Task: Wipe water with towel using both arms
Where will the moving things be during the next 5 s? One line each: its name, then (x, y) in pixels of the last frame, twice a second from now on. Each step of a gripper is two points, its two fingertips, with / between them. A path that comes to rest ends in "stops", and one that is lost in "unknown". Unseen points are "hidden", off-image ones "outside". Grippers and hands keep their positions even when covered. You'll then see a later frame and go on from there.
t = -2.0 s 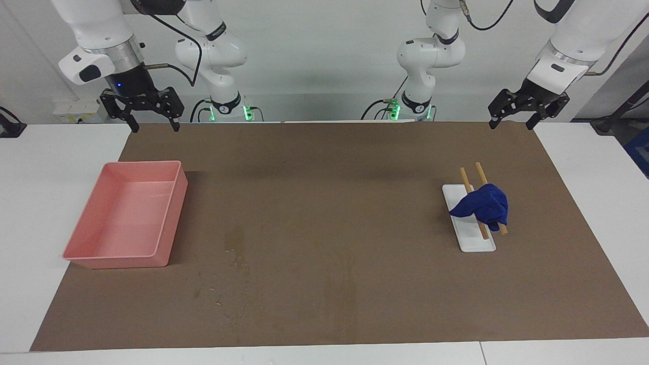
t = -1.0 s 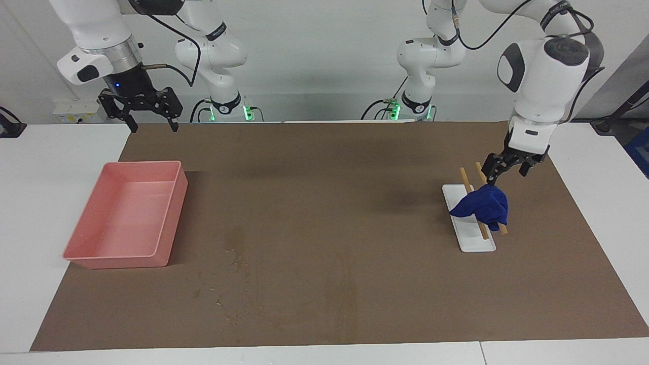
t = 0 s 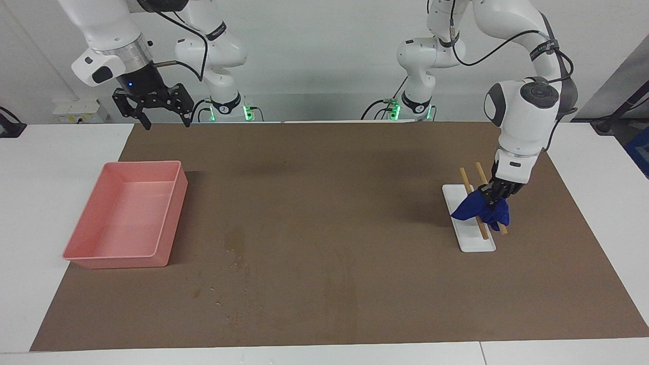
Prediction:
blue towel: (484, 207) (485, 194) (443, 185) (379, 166) (336, 149) (306, 144) (299, 142) (297, 142) (301, 140) (265, 162) (244, 209)
robot's left gripper: (493, 208)/(501, 204) (497, 194)/(500, 191) (457, 184)/(456, 180) (392, 164)/(390, 160) (340, 144)/(340, 140) (310, 143)/(309, 139) (309, 137)/(308, 134) (308, 137)/(308, 133) (327, 148)/(328, 134) (391, 171)/(405, 161) (457, 164)/(487, 162)
robot's right gripper: (151, 127)/(188, 124) (175, 124)/(205, 124) (211, 122)/(229, 128) (278, 119)/(289, 131) (294, 128)/(297, 142) (301, 134)/(304, 150) (303, 140)/(304, 150) (302, 144)/(303, 148) (303, 142)/(305, 145) (262, 163)/(268, 163) (242, 204)/(248, 203)

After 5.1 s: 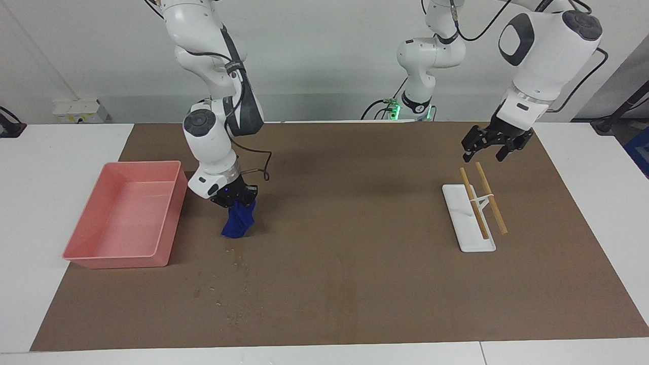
blue towel: (239, 219) (230, 235) (234, 253) (235, 268) (228, 259) (208, 229) (150, 199) (124, 199) (147, 221) stops
robot's left gripper: (468, 159)/(499, 158) (469, 148)/(503, 151) (474, 149)/(509, 151) (477, 149)/(511, 151) (477, 148)/(511, 150) (482, 145)/(515, 146) (486, 138)/(520, 139) (486, 142)/(521, 144) stops
robot's right gripper: (239, 212)/(245, 211) (227, 236)/(233, 235) (232, 256)/(239, 254) (233, 270)/(240, 268) (231, 274)/(238, 272) (202, 225)/(209, 223) (138, 184)/(146, 182) (118, 199)/(126, 197) (103, 190)/(135, 182) (117, 135)/(157, 128) (128, 128)/(167, 125)

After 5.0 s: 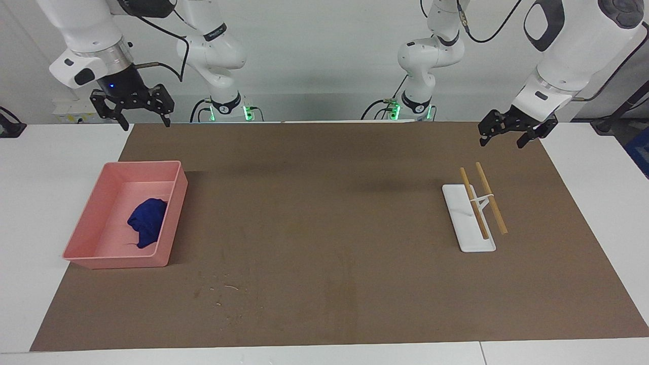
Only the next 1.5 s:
robot's right gripper: (128, 128)/(167, 125) (155, 126)/(193, 123) (151, 132)/(190, 130) (156, 136)/(194, 133)

